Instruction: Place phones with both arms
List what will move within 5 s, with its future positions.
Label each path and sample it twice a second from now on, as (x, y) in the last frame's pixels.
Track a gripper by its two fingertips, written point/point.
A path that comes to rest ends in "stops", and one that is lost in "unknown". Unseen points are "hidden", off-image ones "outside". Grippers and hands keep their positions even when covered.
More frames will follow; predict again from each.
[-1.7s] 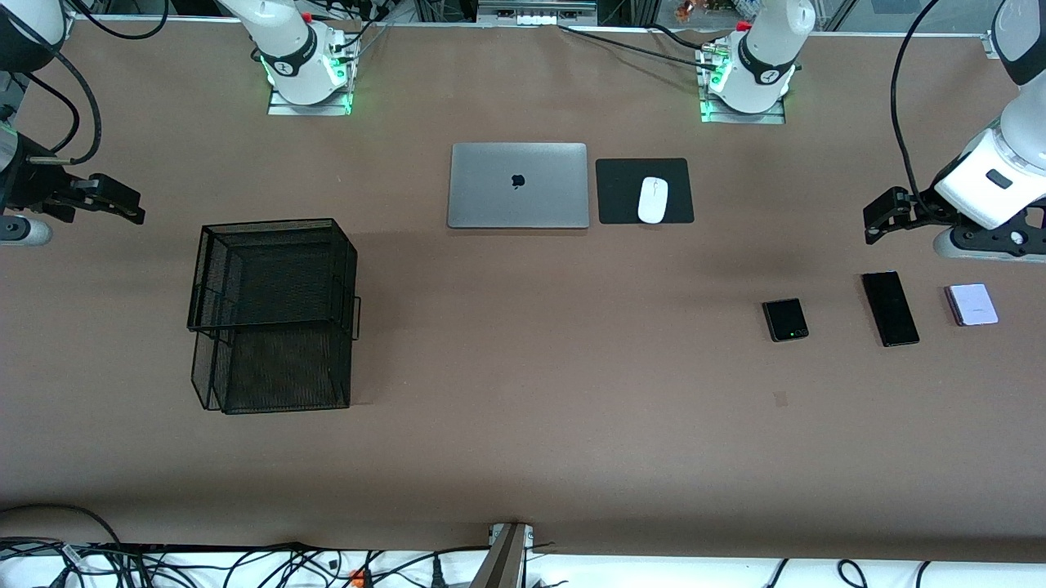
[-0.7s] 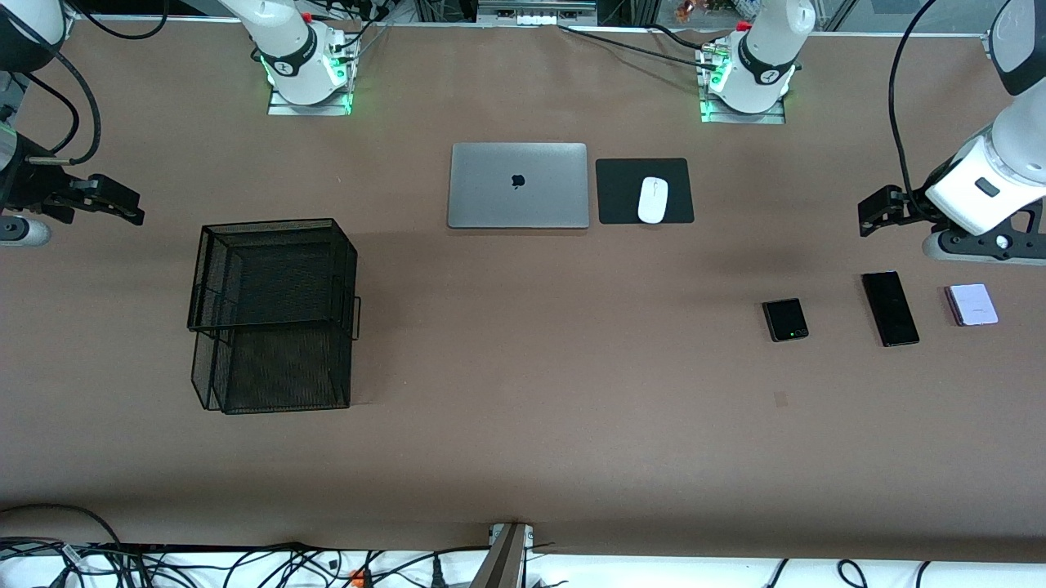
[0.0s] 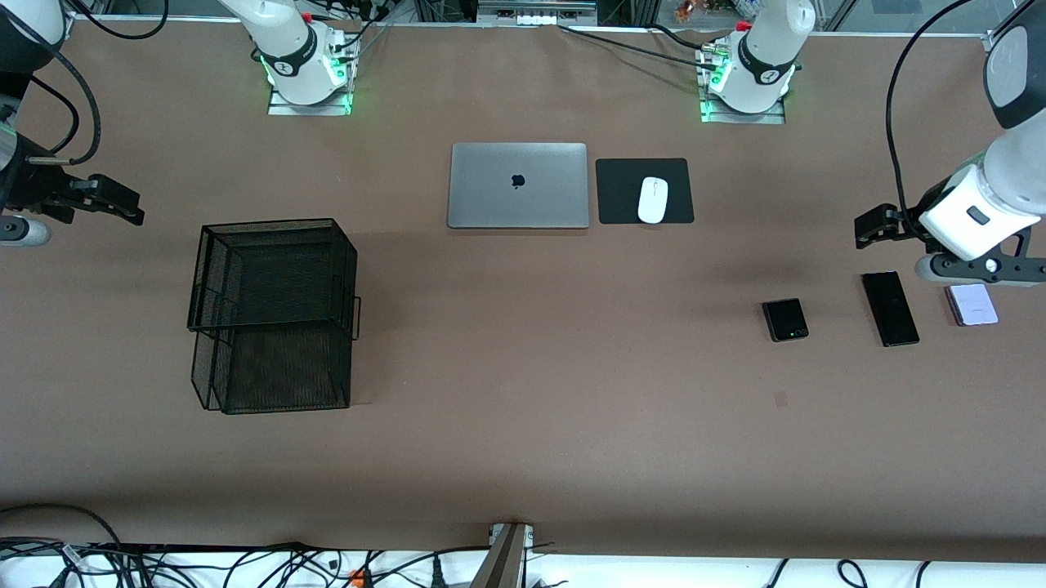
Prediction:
small black folded phone: (784, 320) (784, 320) (784, 320) (784, 320) (784, 320) (765, 323) hidden hidden hidden (497, 302) (497, 302)
robot's left gripper: (859, 243)/(922, 247) (837, 276)/(892, 278) (786, 321)/(831, 323) (768, 317)/(809, 316) (765, 320)/(799, 317) (756, 319)/(793, 319) (632, 294)/(671, 302) (493, 296)/(528, 299) (477, 297)/(517, 300) (573, 305)/(621, 302) (759, 325)/(813, 322)
robot's right gripper: (75, 218)/(138, 220) (75, 218)/(138, 220) (75, 218)/(138, 220) (75, 218)/(138, 220) (75, 218)/(138, 220) (75, 218)/(138, 220) (75, 219)/(138, 221) (76, 219)/(139, 221) (92, 221)/(156, 221) (172, 249)/(233, 247) (372, 267)/(425, 270)

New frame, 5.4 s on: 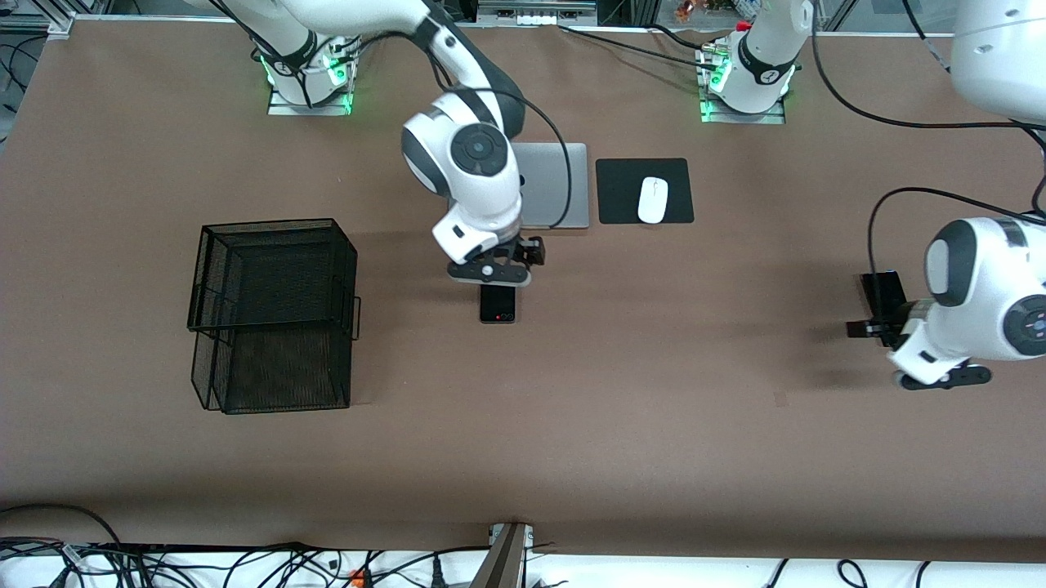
small black folded phone: (497, 302) (497, 302) (497, 302) (497, 302) (497, 302) (458, 297) (328, 280) (222, 267) (233, 272) stops
long black smartphone: (889, 309) (889, 309) (889, 309) (889, 309) (889, 309) (889, 309) (889, 310) (883, 311) (860, 315) hidden hidden
robot's left gripper: (853, 327)/(903, 321) (886, 322)/(929, 318) (878, 320)/(921, 316) (875, 319)/(916, 316) (870, 319)/(910, 316) (869, 319)/(909, 316) (873, 319)/(907, 317) (871, 319)/(906, 321) (789, 320)/(827, 333) (589, 296)/(625, 308) (510, 293)/(542, 301)
robot's right gripper: (478, 267)/(525, 271) (479, 300)/(522, 302) (479, 303)/(521, 305) (477, 305)/(519, 307) (481, 307)/(515, 308) (455, 303)/(493, 306) (294, 283)/(339, 284) (196, 266)/(237, 265) (214, 272)/(252, 273) (189, 279)/(239, 280) (154, 271)/(210, 271)

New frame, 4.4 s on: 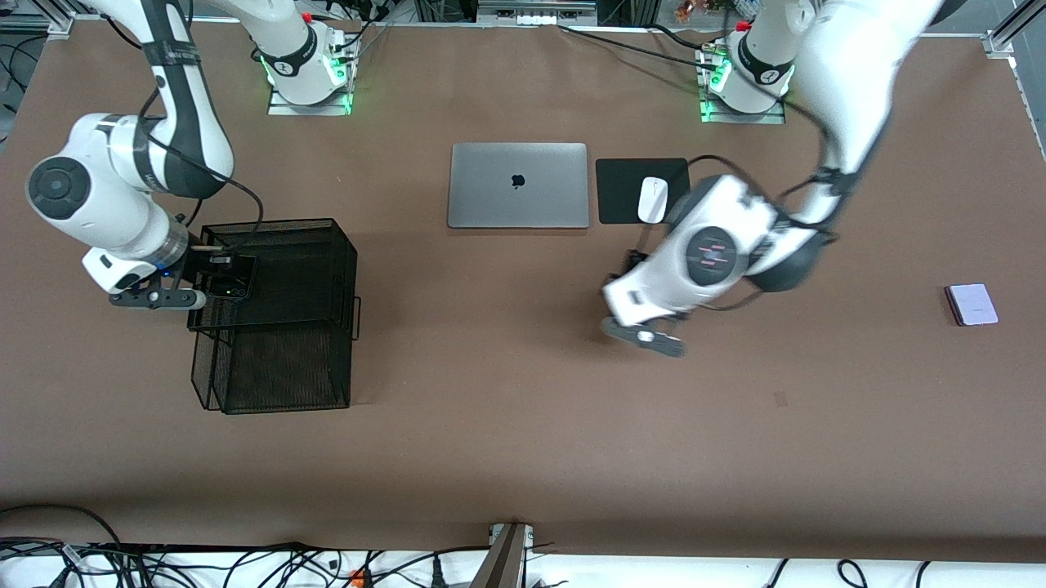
long black smartphone: hidden hidden hidden (531, 297) (531, 297) (531, 297) (531, 297) (531, 297) (532, 297) (490, 294) (377, 277)
lavender folded phone: (971, 304) (971, 304) (971, 304) (971, 304) (971, 304) (971, 304) (971, 304) (971, 304) (977, 313) (957, 343) (818, 351)
robot's left gripper: (617, 298)/(653, 312) (511, 292)/(544, 300) (531, 311)/(572, 316) (738, 328)/(791, 324) (900, 331)/(950, 330) (959, 310)/(1004, 310) (953, 310)/(993, 311) (950, 306)/(989, 306) (952, 311)/(987, 312) (951, 341)/(998, 350) (812, 351)/(856, 366)
robot's right gripper: (195, 279)/(243, 280) (158, 272)/(213, 272) (150, 268)/(208, 267) (213, 267)/(270, 265) (427, 238)/(482, 241) (503, 273)/(550, 276) (511, 292)/(553, 294) (509, 296)/(550, 299) (518, 299)/(551, 301) (485, 291)/(524, 296) (353, 277)/(396, 280)

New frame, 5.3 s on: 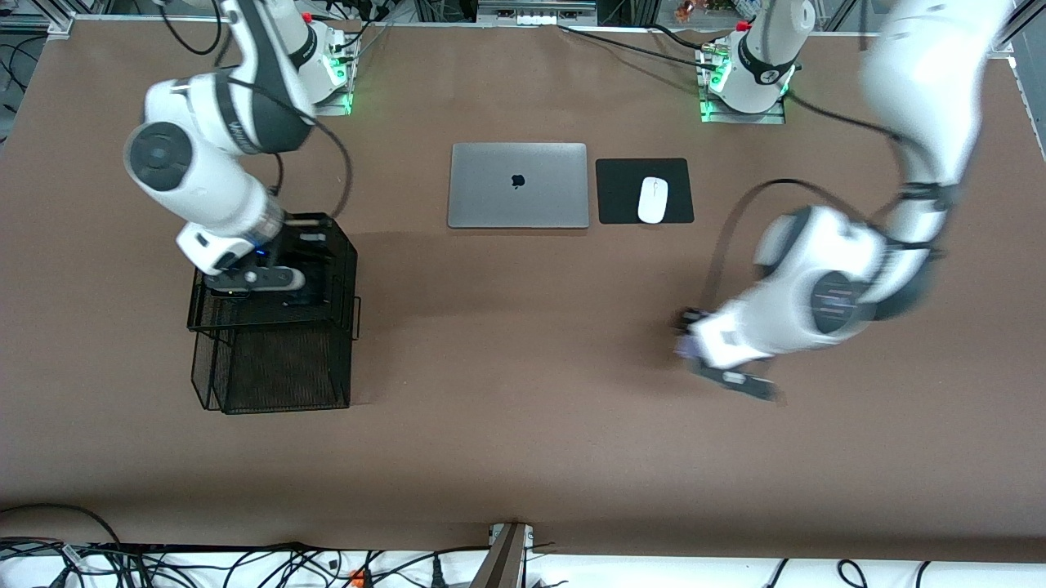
lavender folded phone: (696, 341) (636, 331) (576, 321) (517, 310) (517, 310) (517, 310) (517, 310) (517, 310) (520, 314) (445, 314) (330, 343)
robot's left gripper: (692, 332)/(731, 347) (517, 306)/(552, 316) (500, 308)/(540, 317) (573, 310)/(620, 316) (732, 305)/(789, 312) (880, 268)/(947, 275) (854, 224)/(920, 230) stops
robot's right gripper: (289, 262)/(329, 261) (273, 260)/(310, 258) (266, 271)/(312, 268) (230, 263)/(282, 261) (341, 253)/(394, 259) (481, 266)/(529, 274) (498, 295)/(540, 301) (498, 304)/(539, 310) (504, 308)/(539, 313) (460, 283)/(502, 291) (297, 327)/(343, 333)

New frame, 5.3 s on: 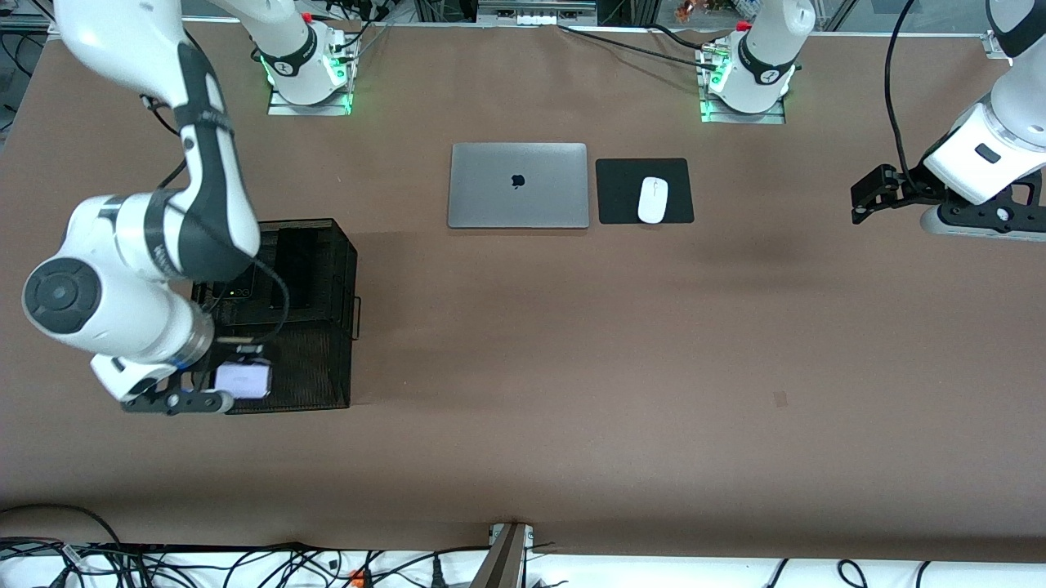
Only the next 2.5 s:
lavender folded phone: (244, 379) (270, 397) (276, 379) stops
robot's right gripper: (225, 361)/(271, 362) (251, 387)/(292, 387) (258, 369)/(297, 369) (245, 366)/(291, 367) (190, 312)/(243, 312) (138, 258)/(197, 259)

